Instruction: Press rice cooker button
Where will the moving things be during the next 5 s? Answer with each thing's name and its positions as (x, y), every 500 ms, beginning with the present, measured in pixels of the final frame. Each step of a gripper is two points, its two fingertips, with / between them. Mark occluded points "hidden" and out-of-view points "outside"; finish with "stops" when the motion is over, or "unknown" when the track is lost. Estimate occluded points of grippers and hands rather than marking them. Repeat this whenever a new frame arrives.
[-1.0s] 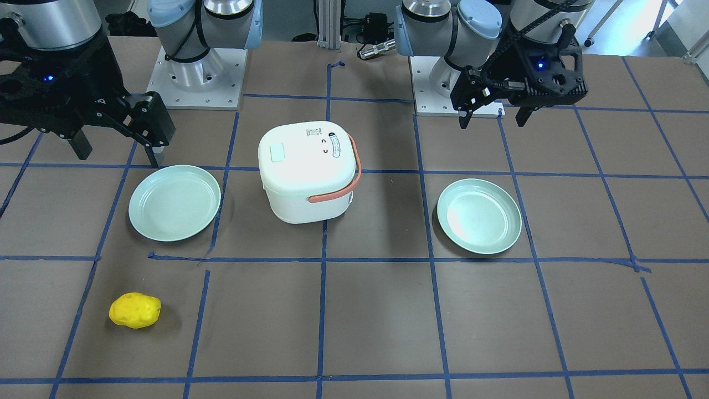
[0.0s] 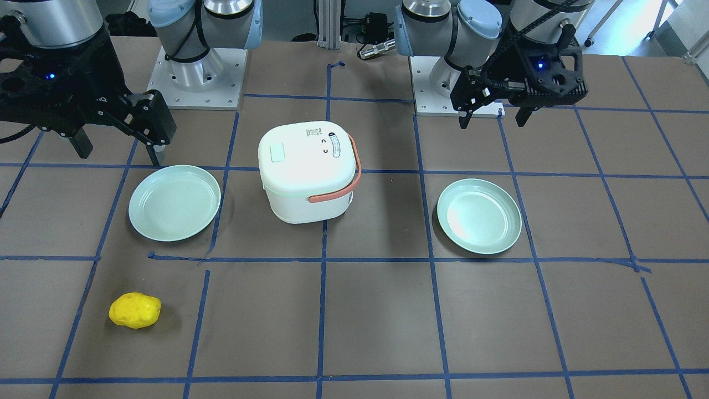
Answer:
white rice cooker lid: (307, 154) (307, 154) (307, 154) (307, 154) (307, 154) (307, 154) (307, 153) (308, 152) (308, 151) (321, 140) (334, 129)
robot's right gripper: (156, 162)/(90, 153) (157, 161)/(91, 152) (174, 159)/(109, 151) (228, 147)/(176, 145) (258, 144)/(245, 145) (268, 150)/(268, 150) (275, 154)/(275, 154) (275, 155)/(275, 155) (276, 154)/(255, 156) (254, 153)/(200, 154) (200, 155)/(139, 154)

